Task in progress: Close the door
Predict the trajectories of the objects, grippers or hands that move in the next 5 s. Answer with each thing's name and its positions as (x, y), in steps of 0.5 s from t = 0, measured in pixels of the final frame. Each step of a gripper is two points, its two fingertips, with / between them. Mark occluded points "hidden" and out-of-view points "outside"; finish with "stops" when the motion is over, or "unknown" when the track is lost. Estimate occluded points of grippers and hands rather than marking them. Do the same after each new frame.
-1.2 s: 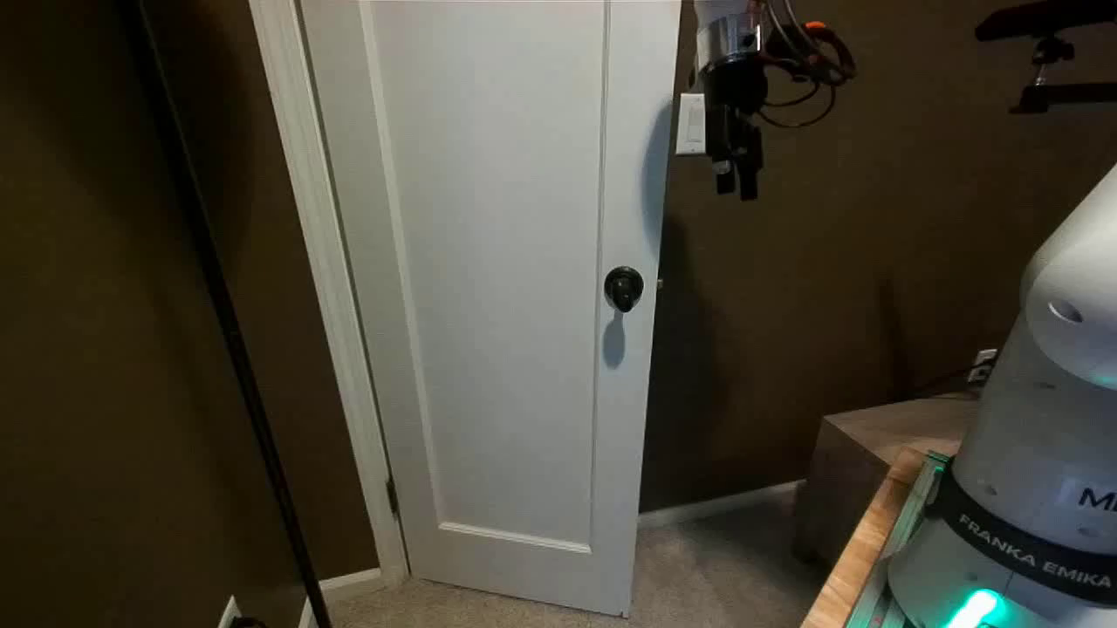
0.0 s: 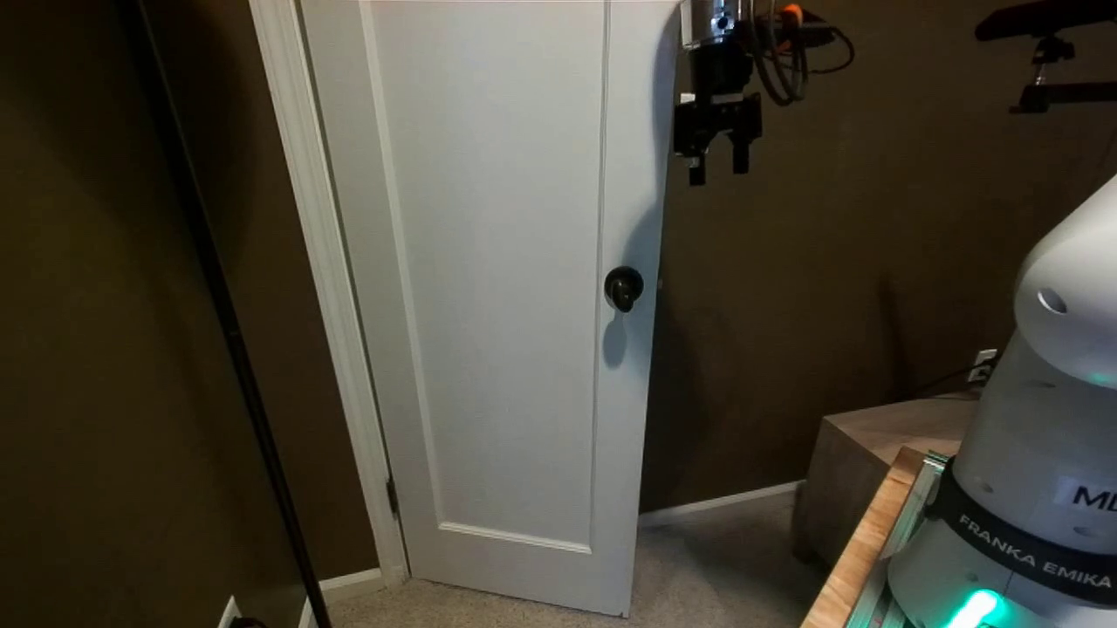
white door with dark knob: (504, 279) (504, 279) (504, 279) (504, 279) (504, 279) (504, 278) (504, 276) (501, 269) (498, 266) stops
gripper: (741, 173)/(701, 184) (755, 170)/(703, 191) (753, 168)/(693, 190) (701, 167)/(644, 180) (650, 184)/(620, 188) (636, 182)/(636, 182) (637, 177)/(636, 177) (638, 171)/(638, 172) (635, 173)/(635, 173) (628, 175)/(628, 175) (616, 179)/(616, 179)

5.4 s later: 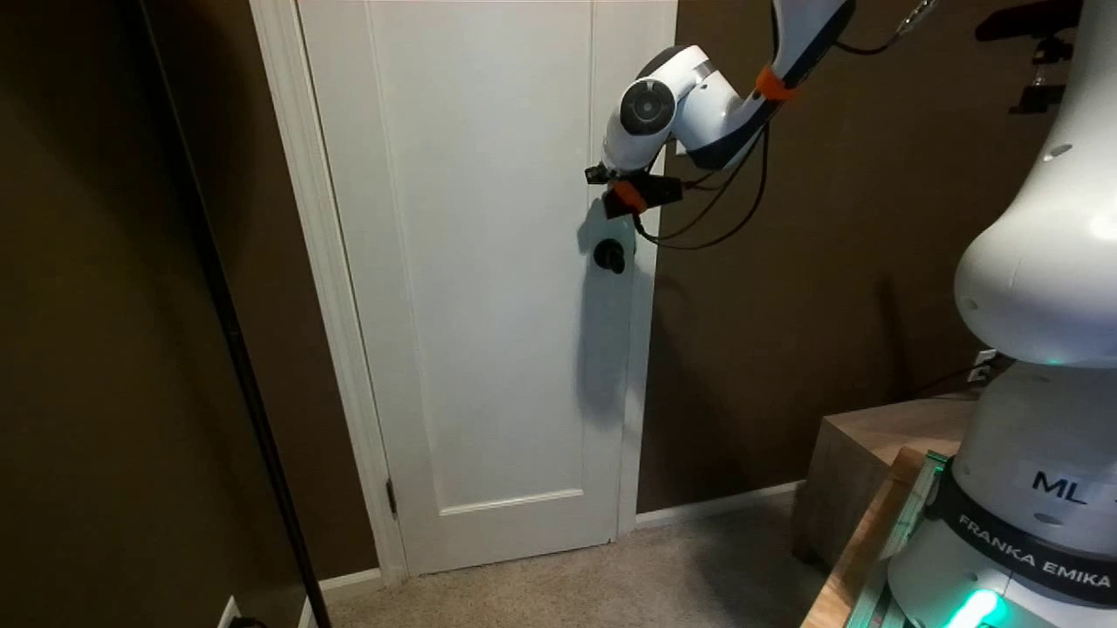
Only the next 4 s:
gripper: (611, 180)/(611, 180) (608, 179)/(608, 179) (606, 179)/(605, 179) (614, 193)/(614, 193) (614, 244)/(614, 244) (621, 256)/(621, 256) (648, 200)/(639, 203) (683, 167)/(650, 172) (688, 161)/(645, 165)

